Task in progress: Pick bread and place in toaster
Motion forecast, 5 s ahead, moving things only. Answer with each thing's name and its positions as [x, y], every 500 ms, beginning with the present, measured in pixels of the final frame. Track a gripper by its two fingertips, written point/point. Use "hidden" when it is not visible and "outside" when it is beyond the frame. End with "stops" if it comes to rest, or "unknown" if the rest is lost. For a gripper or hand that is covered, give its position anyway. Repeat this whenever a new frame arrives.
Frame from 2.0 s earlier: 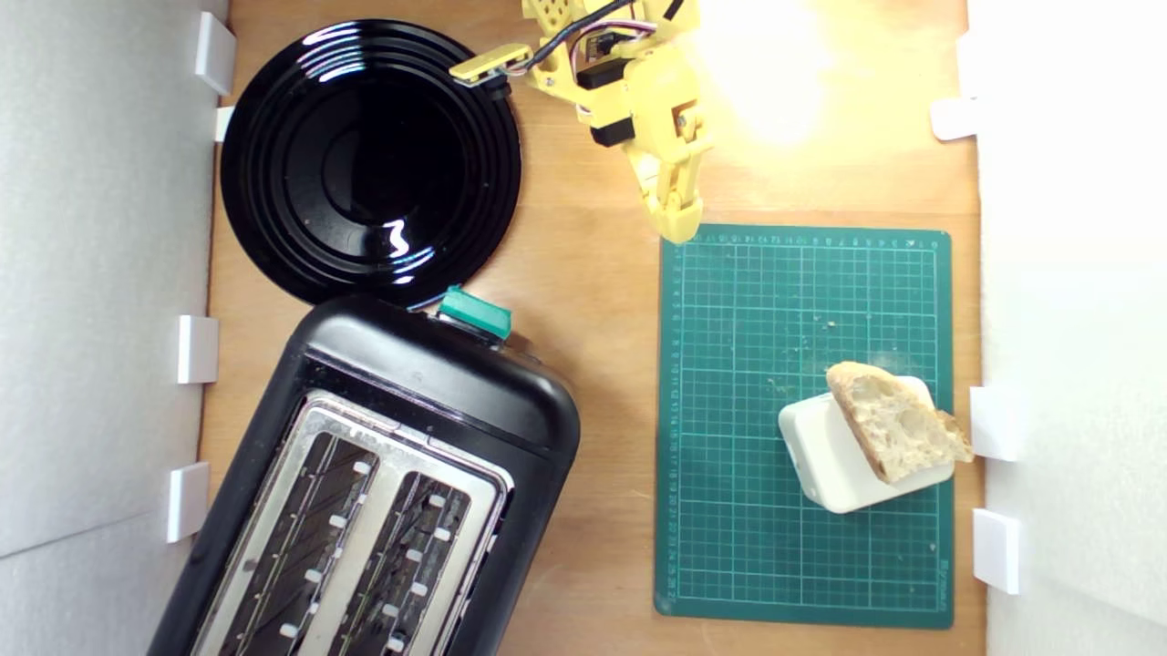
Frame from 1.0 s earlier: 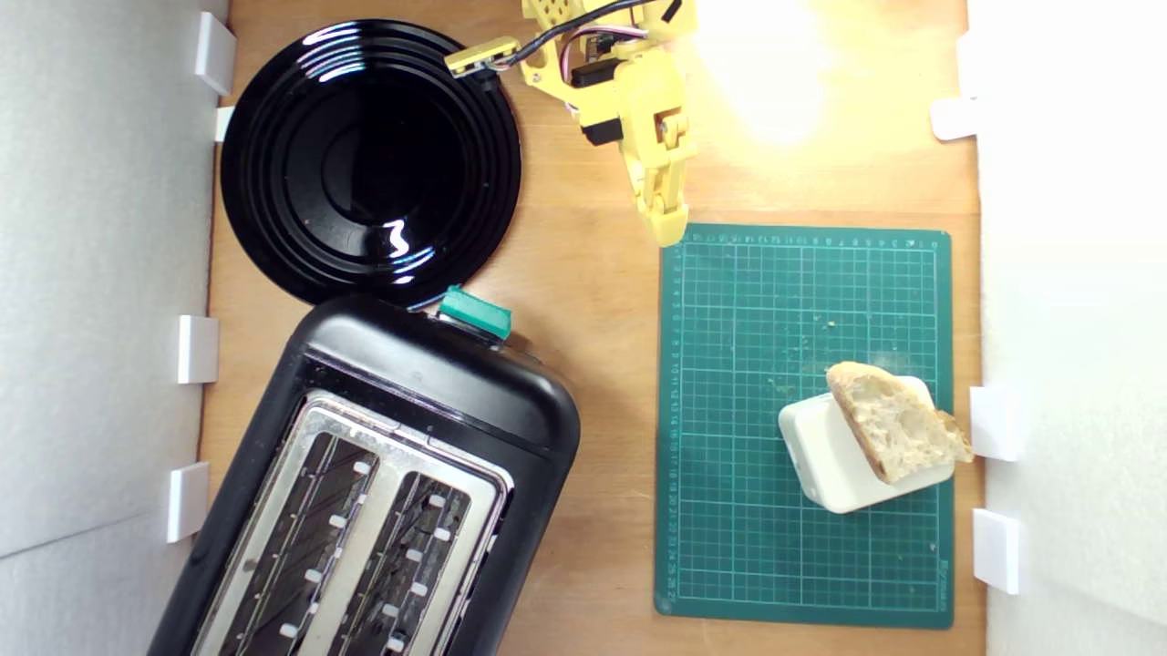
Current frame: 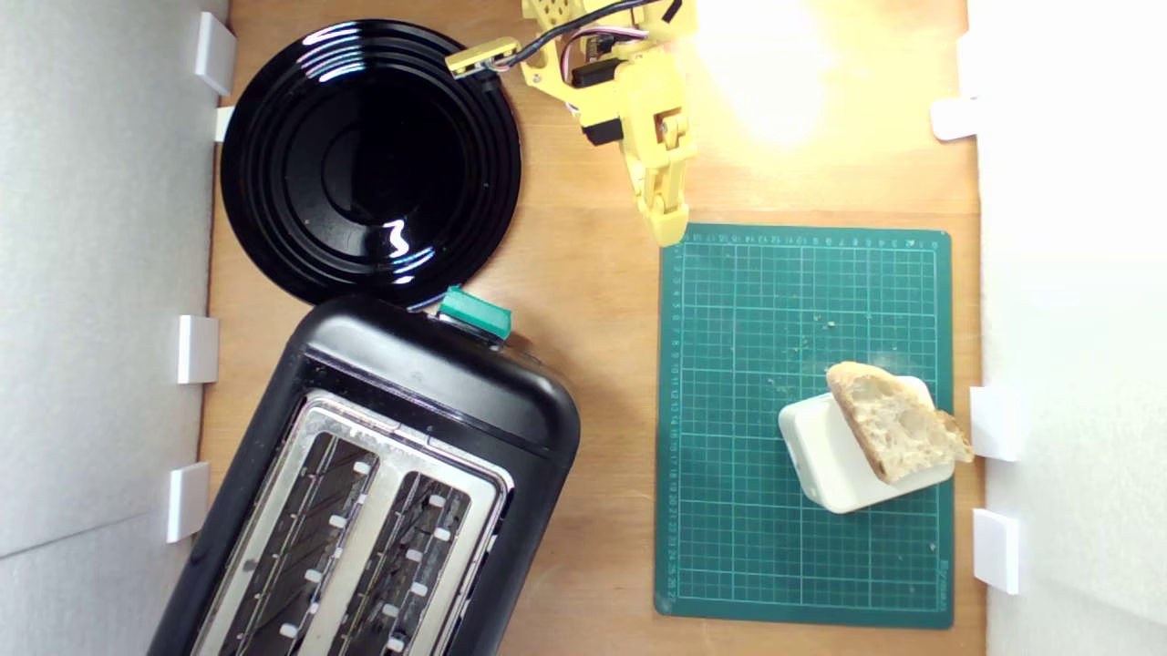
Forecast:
yellow gripper: [662, 237]/[671, 244] [662, 233]/[671, 241] [687, 250]/[700, 257] [724, 259]/[738, 266] [753, 262]/[770, 270] [767, 266]/[794, 273] [765, 278]/[807, 291] [777, 301]/[823, 316] [788, 327]/[833, 344] [798, 334]/[845, 349] [790, 332]/[843, 351]

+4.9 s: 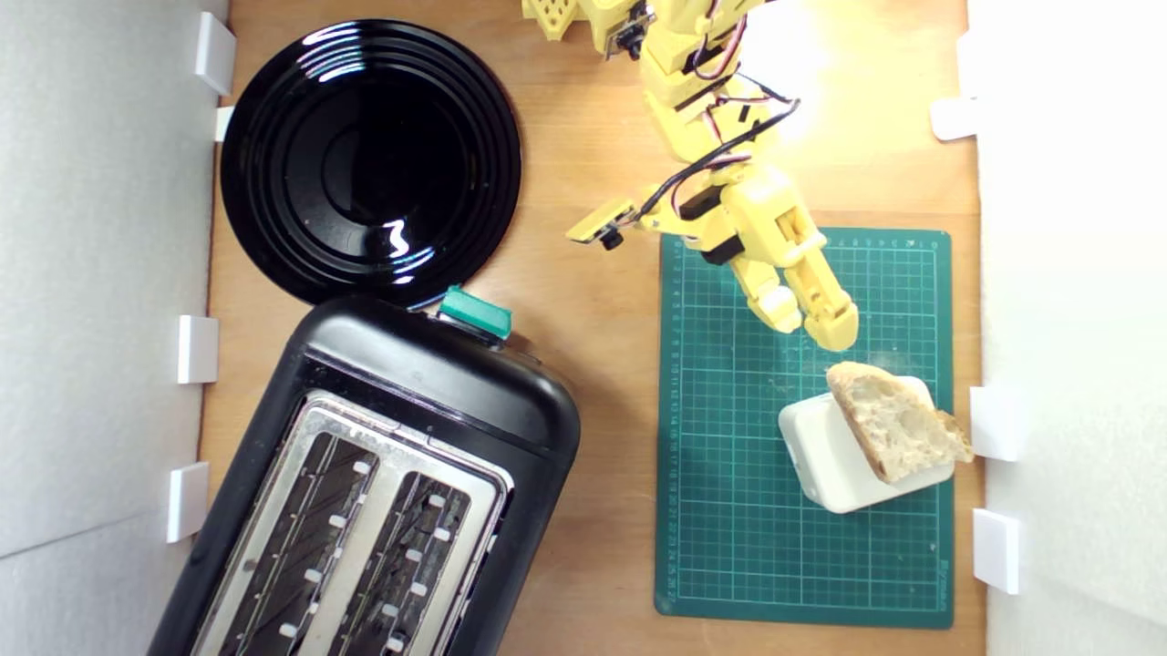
slice of bread: [895, 425] [895, 425] [895, 425] [895, 425] [895, 425] [895, 425] [897, 425] [901, 428] [903, 428] [927, 445] [927, 483]
yellow gripper: [790, 330]/[841, 348] [791, 341]/[852, 361] [811, 358]/[871, 377] [827, 373]/[887, 391] [833, 379]/[893, 397] [839, 382]/[903, 401] [845, 385]/[900, 402] [850, 387]/[892, 401] [852, 388]/[892, 401] [871, 401]/[916, 416] [863, 426]/[919, 445]

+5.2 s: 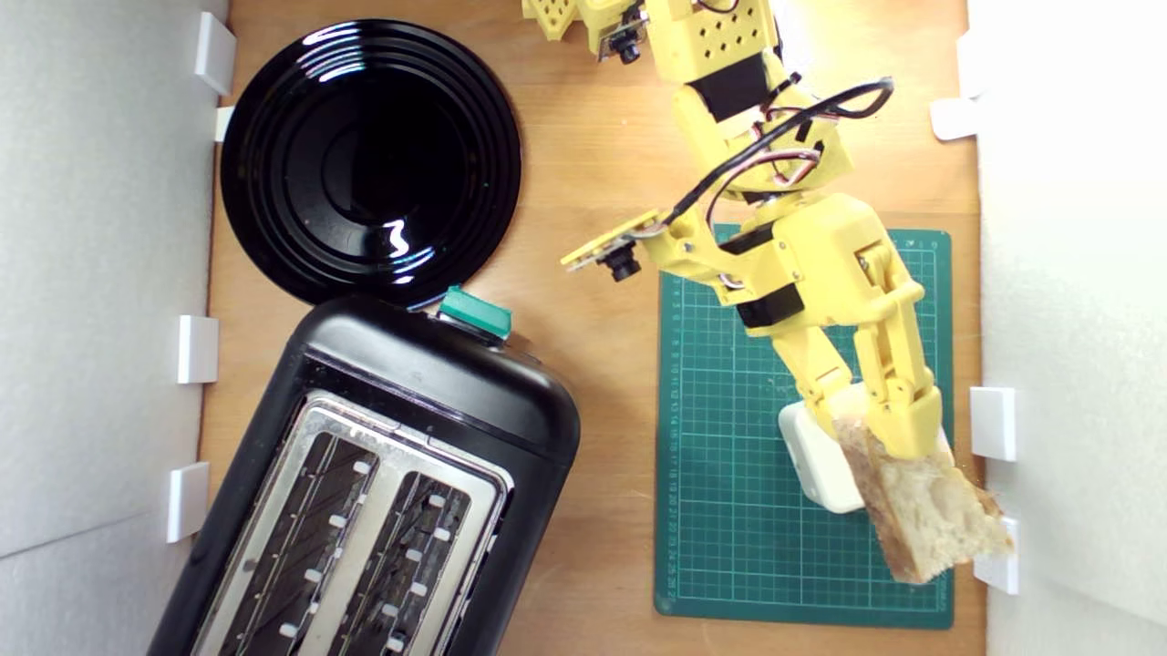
slice of bread: [917, 501] [840, 483] [699, 452] [549, 433] [401, 399] [337, 365] [327, 364] [317, 382] [315, 402] [314, 420] [307, 446]
yellow gripper: [848, 437]/[910, 457] [758, 416]/[828, 418] [627, 384]/[701, 382] [500, 359]/[575, 369] [377, 318]/[452, 346] [323, 290]/[397, 324] [312, 297]/[384, 331] [299, 320]/[370, 354] [295, 343]/[364, 377] [294, 362]/[361, 396] [286, 386]/[351, 422]

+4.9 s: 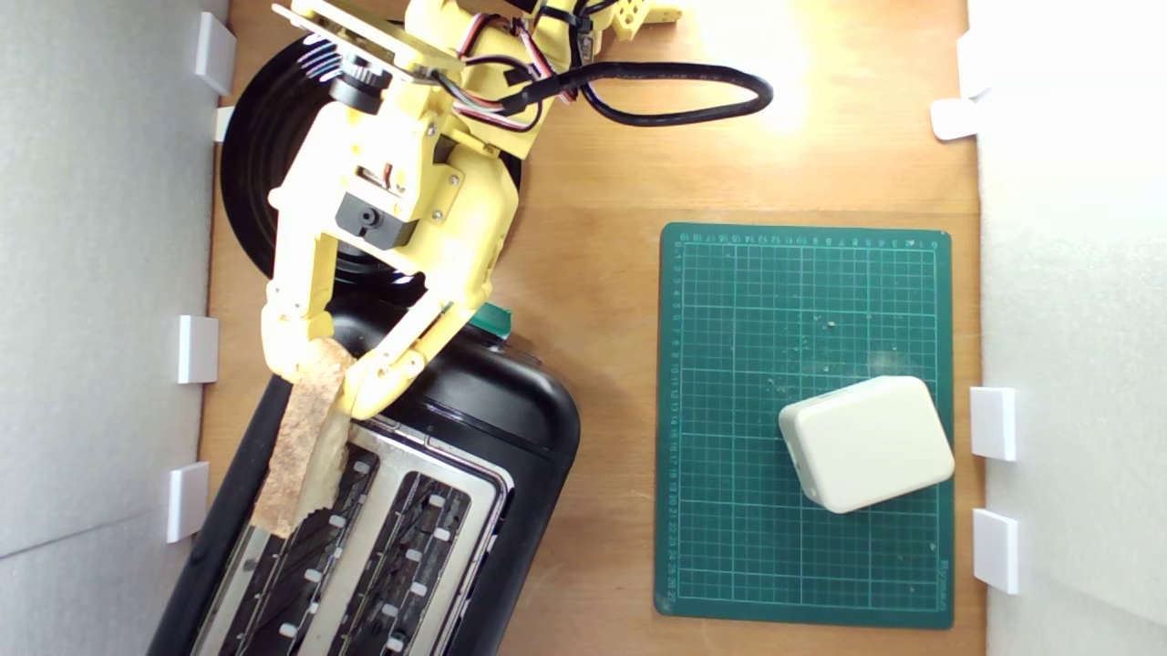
slice of bread: [306, 439] [307, 471] [308, 503] [319, 501] stops
yellow gripper: [286, 379]/[352, 415] [284, 413]/[349, 448] [283, 446]/[346, 481] [274, 437]/[348, 483] [315, 430]/[383, 477] [439, 401]/[516, 441] [600, 335]/[660, 337] [716, 298]/[742, 302] [734, 275]/[755, 281] [729, 253]/[748, 260] [692, 249]/[707, 256]

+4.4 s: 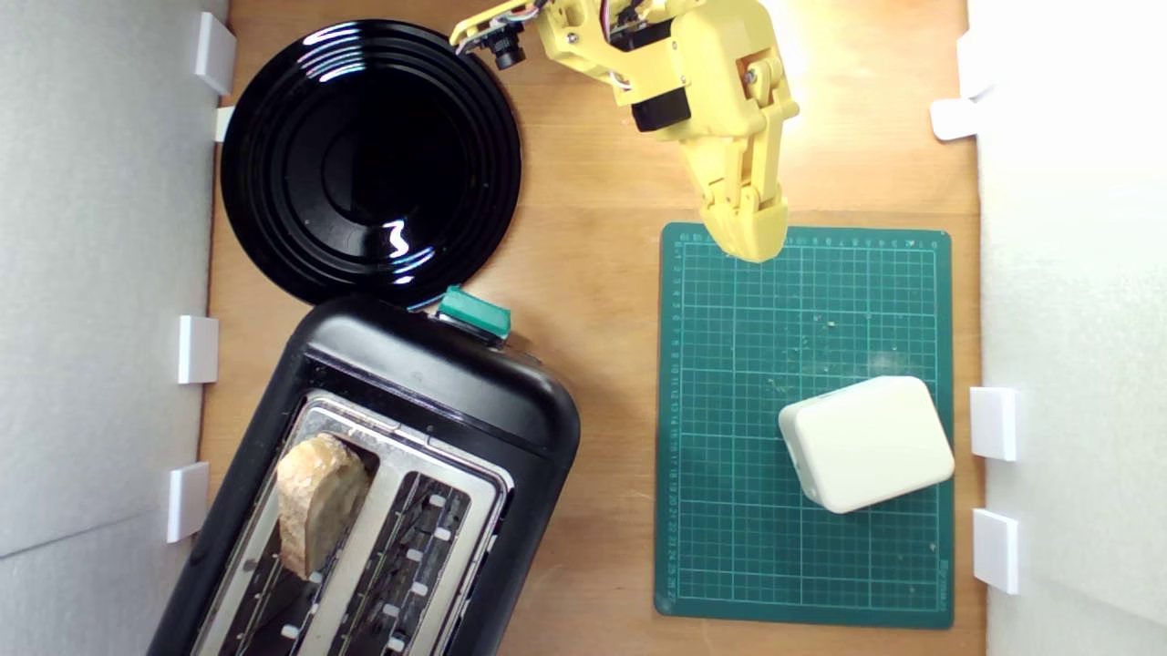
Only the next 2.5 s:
yellow gripper: [737, 253]/[757, 261] [699, 250]/[715, 257] [662, 246]/[674, 254] [639, 240]/[648, 248] [636, 231]/[645, 238] [634, 221]/[641, 228]

